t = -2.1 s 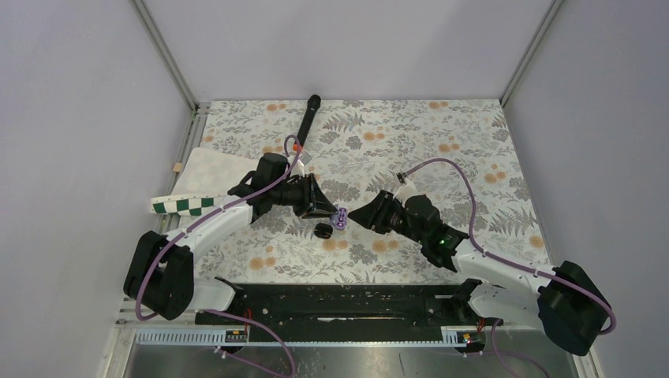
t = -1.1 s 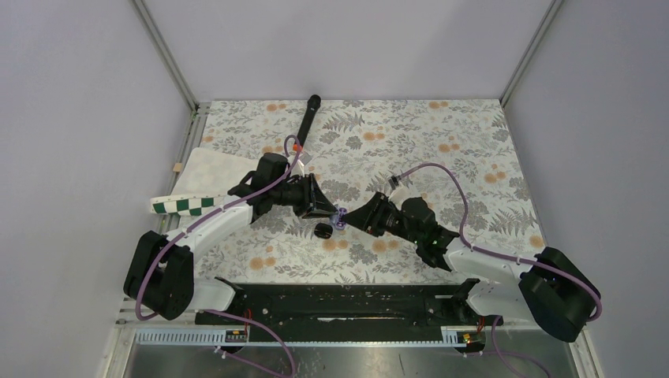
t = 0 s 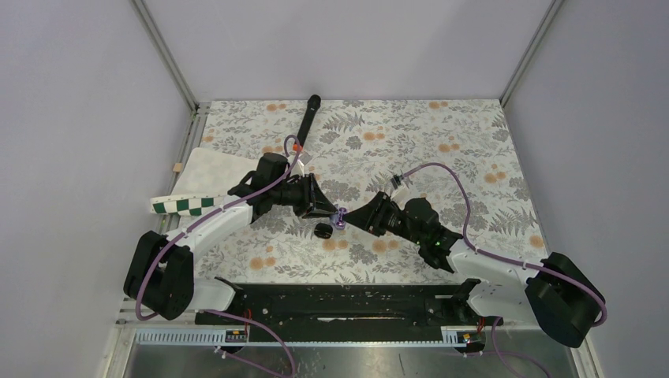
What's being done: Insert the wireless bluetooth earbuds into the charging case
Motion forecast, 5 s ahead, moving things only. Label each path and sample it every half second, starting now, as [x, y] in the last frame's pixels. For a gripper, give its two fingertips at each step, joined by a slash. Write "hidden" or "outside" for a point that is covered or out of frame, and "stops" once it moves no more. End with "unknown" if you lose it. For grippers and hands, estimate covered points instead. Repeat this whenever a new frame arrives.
lavender earbud charging case: [339, 218] [339, 218] [339, 218] [339, 217] [339, 210] [340, 202] [337, 203] [336, 203] [336, 202] [335, 202] [348, 197]
robot's left gripper: [333, 213]/[337, 211] [333, 213]/[337, 211] [333, 213]/[337, 211] [333, 213]/[337, 211] [332, 201]/[335, 199] [333, 199]/[336, 196] [331, 201]/[334, 199] [331, 201]/[333, 198] [331, 200]/[334, 198] [330, 200]/[335, 195] [316, 193]/[328, 183]
robot's right gripper: [343, 216]/[347, 218] [339, 215]/[343, 217] [338, 215]/[342, 217] [342, 218]/[346, 220] [364, 222]/[368, 225] [336, 203]/[338, 205] [344, 206]/[347, 209] [342, 203]/[349, 206] [337, 197]/[338, 201] [336, 197]/[337, 200] [344, 193]/[345, 196]

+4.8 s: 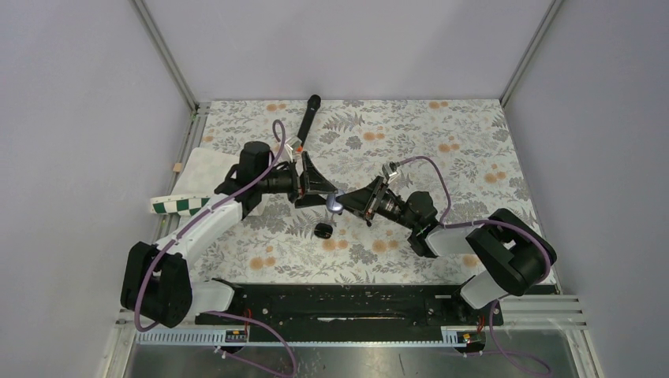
lavender earbud charging case: [334, 203] [378, 186] [399, 183] [408, 184] hidden hidden [412, 186] stops
black earbud charging case: [323, 231] [323, 231] [323, 231] [323, 231] [323, 231] hidden hidden hidden [311, 224] [312, 223] [316, 218]
robot's left gripper: [326, 201]/[337, 189] [288, 185]/[309, 180] [282, 199]/[305, 194] [282, 199]/[305, 193] [282, 210]/[306, 201] [261, 209]/[285, 196] [260, 217]/[281, 201] [276, 222]/[292, 205] [296, 230]/[309, 219] [306, 230]/[315, 223] [313, 224]/[315, 222]
robot's right gripper: [336, 197]/[337, 200] [380, 181]/[384, 185] [403, 177]/[407, 183] [415, 171]/[434, 187] [379, 192]/[404, 195] [323, 242]/[339, 227] [322, 243]/[333, 229] [325, 242]/[332, 231] [313, 235]/[323, 229] [312, 232]/[321, 227] [315, 238]/[334, 226]

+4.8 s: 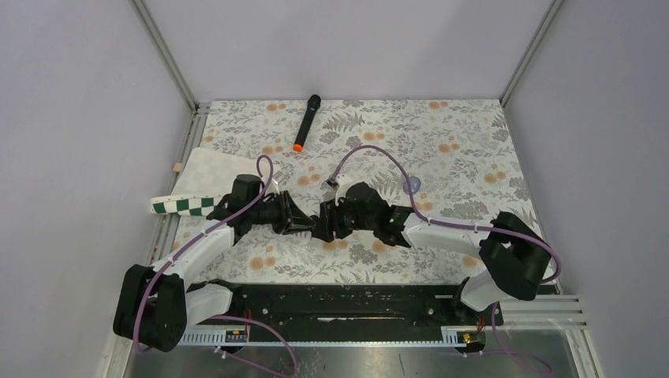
black earbud charging case: [314, 222] [322, 210] [327, 204] [328, 203] [328, 202] [326, 201] [325, 200] [326, 201] [328, 203] [335, 208] [338, 209]
robot's left gripper: [312, 226]/[315, 224] [318, 213]/[320, 212] [326, 205]/[327, 204] [327, 205]/[328, 204] [328, 206]/[329, 205] [325, 204]/[326, 204] [324, 202]/[327, 204] [323, 202]/[323, 202] [324, 204]/[326, 204] [324, 205]/[328, 203] [318, 201]/[327, 198]
robot's right gripper: [312, 234]/[324, 227] [339, 221]/[354, 214] [334, 202]/[336, 204] [333, 199]/[332, 201] [332, 202]/[331, 203] [330, 199]/[328, 201] [328, 197]/[327, 200] [328, 197]/[327, 199] [332, 200]/[334, 200] [339, 208]/[343, 207] [342, 212]/[346, 211]

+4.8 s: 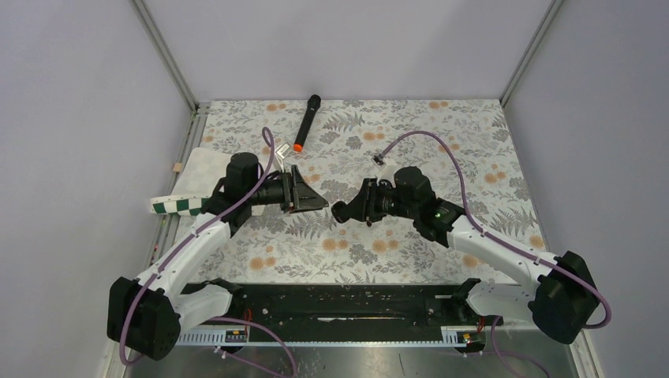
black earbud charging case: [340, 212] [335, 204] [329, 196] stops
robot's left gripper: [323, 205]/[328, 202] [306, 193]/[320, 192] [318, 198]/[324, 189] [324, 195]/[327, 186] [324, 199]/[328, 189] [322, 198]/[326, 188] [320, 199]/[325, 189] [321, 202]/[324, 194] [312, 197]/[323, 190] [320, 205]/[328, 191] [325, 203]/[331, 189]
robot's right gripper: [341, 211]/[346, 210] [341, 209]/[345, 210] [333, 195]/[335, 196] [331, 194]/[332, 196] [330, 197]/[331, 198] [329, 195]/[330, 197] [327, 195]/[328, 197] [332, 201]/[334, 204] [332, 200]/[334, 203] [331, 195]/[333, 198] [330, 194]/[332, 197]

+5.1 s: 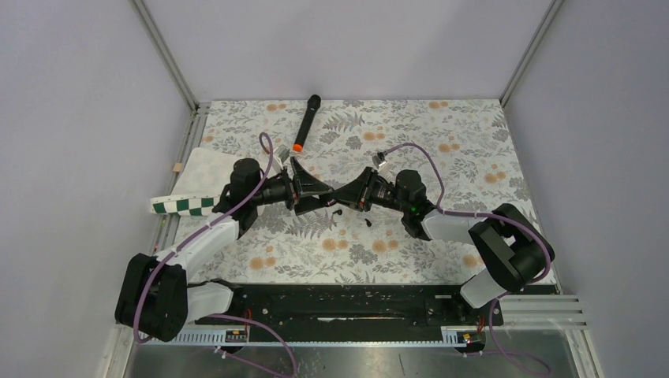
black earbud charging case: [328, 196] [328, 196] [327, 197] [328, 200] [336, 204] [344, 203] [346, 200] [341, 199] [339, 201] [334, 199] [330, 191]
robot's left gripper: [325, 203]/[331, 188] [326, 203]/[331, 188] [322, 205]/[328, 191] [322, 207]/[328, 194] [306, 197]/[321, 188] [294, 195]/[316, 210] [325, 196]/[341, 230] [331, 189]/[346, 215] [339, 199]/[344, 207] [337, 200]/[339, 204] [311, 184]/[315, 187]
robot's right gripper: [330, 194]/[332, 197] [330, 194]/[332, 197] [329, 194]/[331, 196] [329, 197]/[331, 200] [332, 202]/[335, 205] [348, 189]/[353, 193] [349, 197]/[354, 203] [345, 193]/[348, 199] [344, 193]/[347, 199] [339, 184]/[352, 207] [358, 185]/[371, 202]

